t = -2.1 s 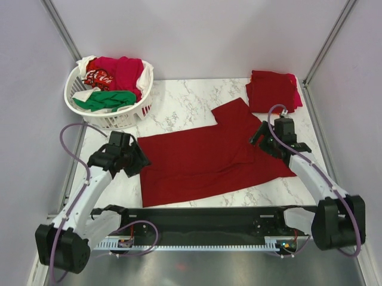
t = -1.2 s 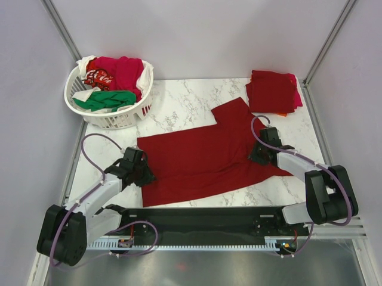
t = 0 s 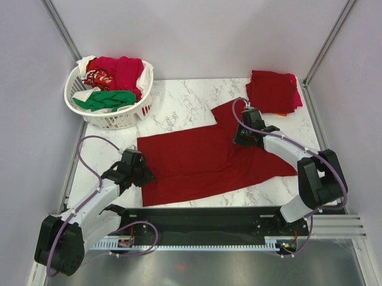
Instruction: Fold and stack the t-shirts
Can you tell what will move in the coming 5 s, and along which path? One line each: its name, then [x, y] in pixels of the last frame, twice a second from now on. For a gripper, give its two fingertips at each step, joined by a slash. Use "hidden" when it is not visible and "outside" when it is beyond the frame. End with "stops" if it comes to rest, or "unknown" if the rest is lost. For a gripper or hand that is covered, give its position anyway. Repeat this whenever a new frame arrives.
robot's left gripper: [151, 179]/[154, 177] [146, 183]/[155, 177] [143, 173]/[151, 169] [144, 175]/[150, 171] [149, 173]/[149, 173] [148, 170]/[148, 170] [141, 178]/[141, 178] [134, 188]/[144, 181] [141, 173]/[155, 166] [148, 195]/[159, 190] [149, 198]/[159, 194]
robot's right gripper: [234, 142]/[234, 142] [222, 133]/[236, 137] [236, 139]/[254, 143] [238, 152]/[256, 156] [241, 162]/[258, 166] [241, 156]/[257, 161] [241, 156]/[257, 161] [240, 155]/[257, 161] [238, 142]/[257, 147] [231, 132]/[246, 138] [240, 122]/[254, 129]

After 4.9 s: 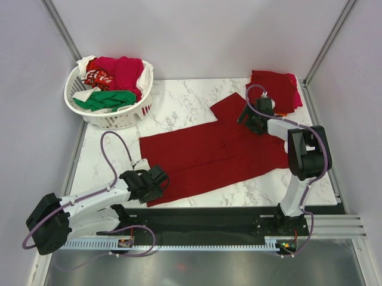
robot's left gripper: [149, 198]/[158, 194] [148, 204]/[161, 199] [138, 151]/[153, 144] [136, 136]/[148, 131] [142, 134]/[149, 130] [141, 140]/[152, 136] [145, 148]/[157, 145] [142, 147]/[153, 143] [137, 143]/[147, 138] [142, 138]/[150, 134] [146, 139]/[151, 137]
robot's right gripper: [239, 122]/[252, 130] [242, 122]/[256, 130] [235, 124]/[253, 130] [243, 144]/[261, 148] [244, 148]/[263, 152] [244, 148]/[263, 152] [245, 146]/[264, 150] [245, 148]/[265, 152] stops

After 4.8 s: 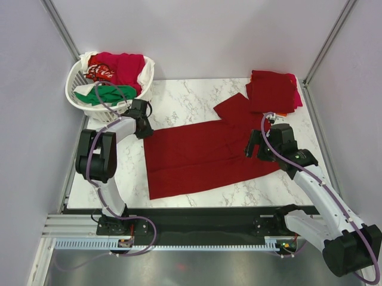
robot's left gripper: [146, 137]/[149, 135] [148, 145]/[158, 142] [138, 144]/[149, 140] [140, 142]/[149, 139] [147, 139]/[147, 139] [147, 135]/[147, 135] [149, 133]/[149, 133] [150, 136]/[150, 136] [149, 139]/[149, 139] [141, 133]/[141, 133] [137, 131]/[137, 131]
robot's right gripper: [245, 150]/[264, 153] [241, 156]/[260, 159] [214, 172]/[230, 169] [211, 174]/[228, 170] [212, 175]/[230, 171] [207, 117]/[226, 119] [211, 88]/[229, 91] [220, 98]/[236, 100] [226, 102]/[226, 102] [215, 102]/[215, 102] [223, 93]/[223, 93]

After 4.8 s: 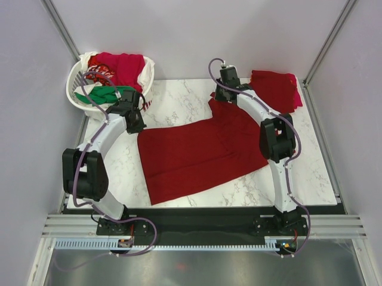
dark red t-shirt: [212, 148] [210, 148] [206, 150] [207, 155] [206, 163] [204, 165] [203, 166] [203, 166] [201, 165] [195, 158] [191, 151]
robot's left gripper: [139, 131]/[139, 131] [131, 138]/[131, 138] [126, 144]/[126, 144] [132, 150]/[132, 150] [140, 159]/[140, 159] [145, 173]/[145, 173] [143, 188]/[149, 187] [141, 173]/[151, 170] [149, 181]/[156, 179] [161, 193]/[162, 193] [171, 188]/[181, 187]
robot's right gripper: [218, 98]/[218, 98] [227, 97]/[227, 97] [219, 101]/[219, 101] [234, 106]/[234, 106] [249, 123]/[249, 123] [254, 136]/[254, 136] [253, 146]/[271, 153] [254, 146]/[272, 154] [253, 151]/[256, 152] [223, 116]/[224, 117] [219, 105]/[230, 105]

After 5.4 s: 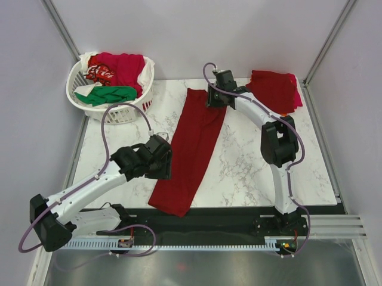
dark red t-shirt: [191, 151] [191, 151] [191, 151] [191, 151] [191, 151] [191, 151] [191, 151] [192, 151] [197, 150] [200, 150] [200, 150]
robot's left gripper: [160, 175]/[170, 175] [151, 170]/[161, 171] [151, 169]/[161, 171] [151, 169]/[161, 170] [151, 168]/[161, 170] [153, 170]/[164, 172] [156, 184]/[165, 186] [161, 192]/[161, 192] [176, 194]/[176, 194] [185, 192]/[196, 191] [182, 194]/[188, 194]
robot's right gripper: [206, 105]/[212, 106] [200, 116]/[208, 116] [206, 117]/[207, 116] [215, 126]/[216, 126] [209, 117]/[224, 117] [210, 117]/[224, 117] [222, 120]/[237, 122] [220, 108]/[230, 111] [214, 93]/[219, 95] [221, 88]/[235, 93] [230, 138]/[245, 142]

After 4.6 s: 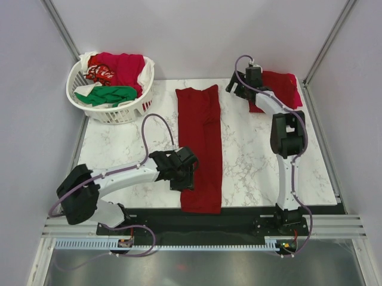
robot's left gripper: [183, 190]/[193, 189] [181, 197]/[188, 197] [189, 201]/[189, 201] [189, 200]/[189, 200] [189, 200]/[189, 200] [182, 203]/[182, 203] [170, 210]/[174, 209] [187, 200]/[199, 200] [184, 209]/[193, 210] [186, 212]/[186, 212] [188, 208]/[188, 208]
robot's right gripper: [227, 89]/[242, 95] [225, 153]/[241, 156] [228, 181]/[239, 183] [221, 209]/[228, 209] [220, 210]/[223, 210] [221, 202]/[221, 202] [226, 204]/[226, 204] [227, 205]/[227, 205] [227, 206]/[227, 206] [227, 206]/[227, 206] [221, 204]/[221, 204]

